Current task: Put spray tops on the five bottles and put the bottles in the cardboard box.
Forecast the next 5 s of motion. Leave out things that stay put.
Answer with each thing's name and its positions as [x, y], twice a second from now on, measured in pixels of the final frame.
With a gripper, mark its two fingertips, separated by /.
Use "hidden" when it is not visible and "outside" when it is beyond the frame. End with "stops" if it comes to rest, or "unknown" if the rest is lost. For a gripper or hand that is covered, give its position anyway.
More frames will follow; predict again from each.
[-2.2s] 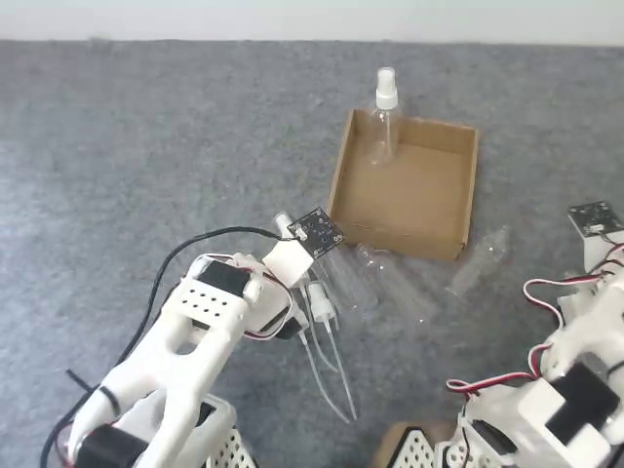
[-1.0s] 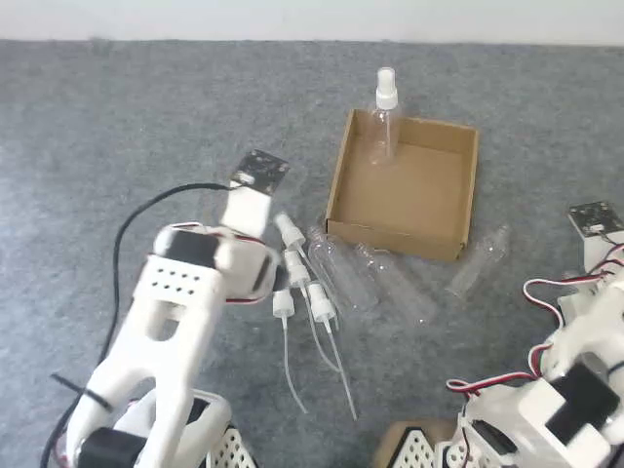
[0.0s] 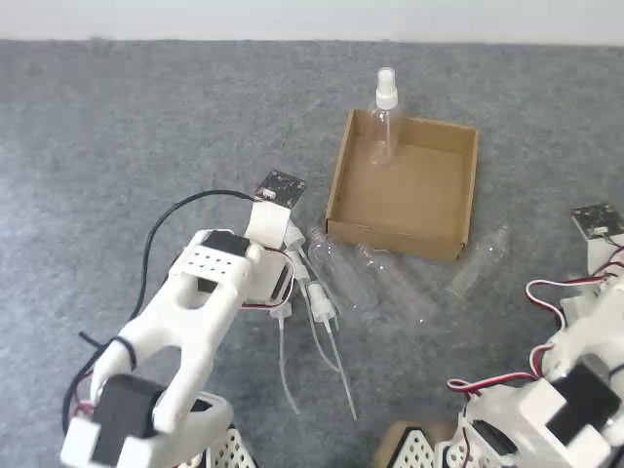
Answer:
white spray top with tube: [282, 332] [245, 324] [252, 324] [242, 307] [235, 301] [234, 306] [234, 306] [224, 295] [191, 265] [151, 207] [150, 154]
clear plastic bottle: hidden hidden hidden hidden hidden hidden hidden hidden hidden [291, 250] [275, 258]
left gripper: [251, 291]/[283, 304] [251, 289]/[270, 296] [253, 286]/[272, 292] [243, 266]/[263, 272] [236, 257]/[256, 263] [234, 263]/[254, 269] [234, 263]/[254, 269] [222, 251]/[243, 255] [185, 204]/[210, 207] [124, 147]/[158, 141] [103, 105]/[141, 90]
right gripper: [568, 319]/[603, 302] [568, 319]/[603, 302] [568, 319]/[603, 302] [568, 319]/[603, 302] [570, 311]/[606, 298] [567, 300]/[607, 289] [557, 303]/[595, 289] [559, 284]/[595, 271] [496, 235]/[535, 224] [324, 240]/[360, 215] [237, 260]/[269, 226]

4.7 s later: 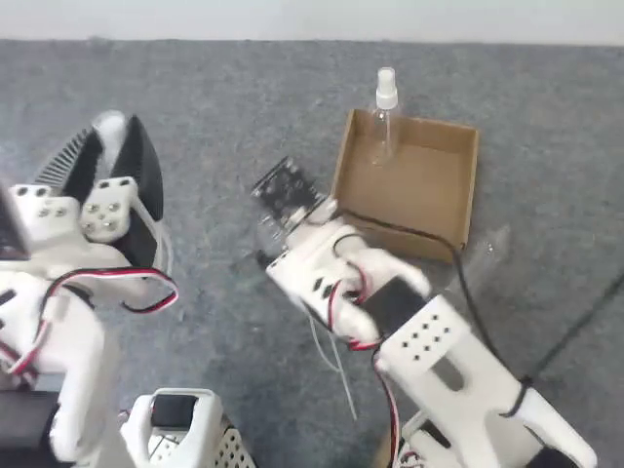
white spray top with tube: [137, 177] [159, 138] [195, 148] [177, 129] [203, 164] [236, 203] [259, 226] [263, 229] [262, 228] [261, 227] [264, 223]
clear plastic bottle: [291, 250] [265, 263] [267, 262] [266, 266] [266, 266] [272, 261] [281, 255] [284, 252] stops
left gripper: [95, 128]/[134, 116] [108, 90]/[145, 73] [153, 98]/[186, 86] [131, 79]/[167, 64] [165, 114]/[198, 103] [207, 154]/[237, 151] [233, 178]/[263, 179] [235, 179]/[267, 181] [233, 174]/[268, 179] [231, 170]/[268, 176] [183, 149]/[223, 152]
right gripper: [256, 253]/[291, 220] [223, 264]/[254, 230] [221, 258]/[253, 226] [222, 263]/[253, 231] [222, 265]/[253, 231] [230, 262]/[260, 225] [241, 260]/[271, 222] [245, 256]/[275, 220] [247, 252]/[277, 218] [249, 249]/[279, 215] [246, 245]/[280, 218]

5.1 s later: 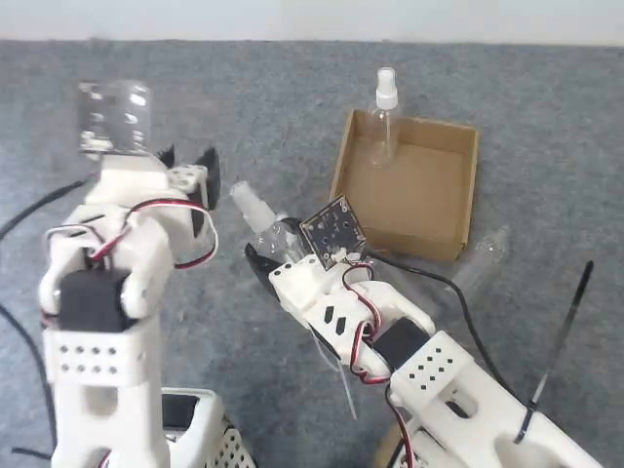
white spray top with tube: [264, 222] [270, 223] [275, 219] [311, 134] [273, 164] [354, 142] [434, 119] [452, 115] stops
clear plastic bottle: [288, 251] [286, 252] [290, 248] [318, 167] [284, 192] [358, 172] [432, 151] [446, 146] [446, 144] stops
left gripper: [174, 145]/[214, 147] [209, 171]/[246, 175] [188, 172]/[225, 174] [222, 214]/[266, 221] [233, 211]/[286, 232] [232, 211]/[286, 228] stops
right gripper: [246, 244]/[281, 218] [248, 244]/[283, 217] [254, 238]/[291, 214] [281, 146]/[326, 129] [252, 182]/[294, 162] [332, 164]/[372, 150] [413, 145]/[450, 139] [429, 139]/[466, 137] [430, 138]/[466, 137] [428, 139]/[466, 138] [422, 135]/[465, 133]

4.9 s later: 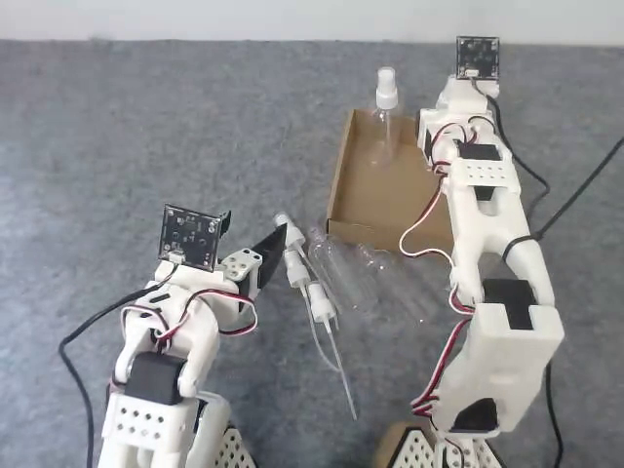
clear plastic bottle: [479, 263] [479, 263] [479, 263] [479, 263] [479, 263] [479, 263] [487, 264] [501, 265] [515, 266] [520, 268] hidden
right gripper: [421, 137]/[464, 136] [424, 123]/[469, 122] [427, 109]/[475, 109] [433, 120]/[481, 121] [442, 170]/[490, 171] [451, 220]/[499, 222] [467, 248]/[513, 251] [487, 262]/[531, 266] [510, 273]/[552, 277] [515, 273]/[555, 263] [498, 281]/[534, 255]

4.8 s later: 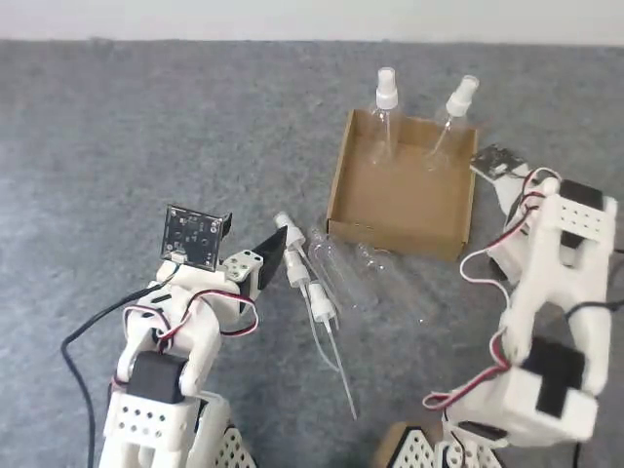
white spray top with tube: [302, 251] [302, 251] [302, 251] [302, 251] [302, 251] [302, 251] [302, 251] [301, 253] [292, 260] [281, 258] [265, 215]
white spray top with tube: [306, 295] [306, 295] [306, 295] [306, 295] [306, 295] [306, 295] [306, 295] [304, 296] [287, 300] [267, 305] [275, 306]
white spray top with tube: [330, 332] [330, 332] [330, 332] [330, 332] [330, 332] [330, 332] [330, 332] [330, 332] [308, 335] [274, 342] [291, 344]
left gripper: [231, 213]/[287, 225] [232, 213]/[287, 226] [232, 214]/[288, 226] [232, 214]/[288, 226] [232, 214]/[288, 226] [232, 215]/[286, 225] [232, 220]/[281, 222] [244, 227]/[288, 223] [264, 232]/[297, 226] [268, 220]/[289, 218] [253, 168]/[276, 166]
right gripper: [494, 274]/[531, 248] [503, 292]/[539, 265] [526, 300]/[562, 277] [543, 290]/[579, 269] [543, 288]/[576, 266] [539, 292]/[570, 270] [534, 292]/[566, 269] stops

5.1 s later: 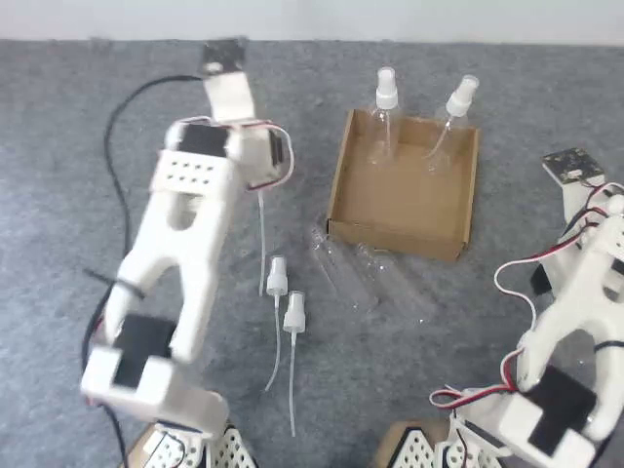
white spray top with tube: [260, 205] [191, 170] [128, 161] [138, 141] [183, 137] [210, 173] [234, 204] [245, 222] [251, 231] stops
clear plastic bottle: hidden hidden [317, 220] [261, 260] [258, 261] [261, 258] stops
left gripper: [250, 156]/[273, 154] [158, 97]/[188, 89] [80, 92]/[117, 83] [86, 79]/[122, 70] [140, 73]/[172, 65] [175, 114]/[205, 109] [207, 151]/[237, 148] [222, 174]/[253, 175] [228, 177]/[273, 184] [189, 143]/[238, 145] [200, 161]/[245, 164]
right gripper: [533, 290]/[565, 267] [474, 224]/[513, 215] [287, 226]/[321, 194] [223, 264]/[252, 224] [217, 263]/[249, 225] [220, 260]/[253, 224] [224, 261]/[257, 224] [229, 266]/[261, 226] [230, 267]/[262, 227] stops

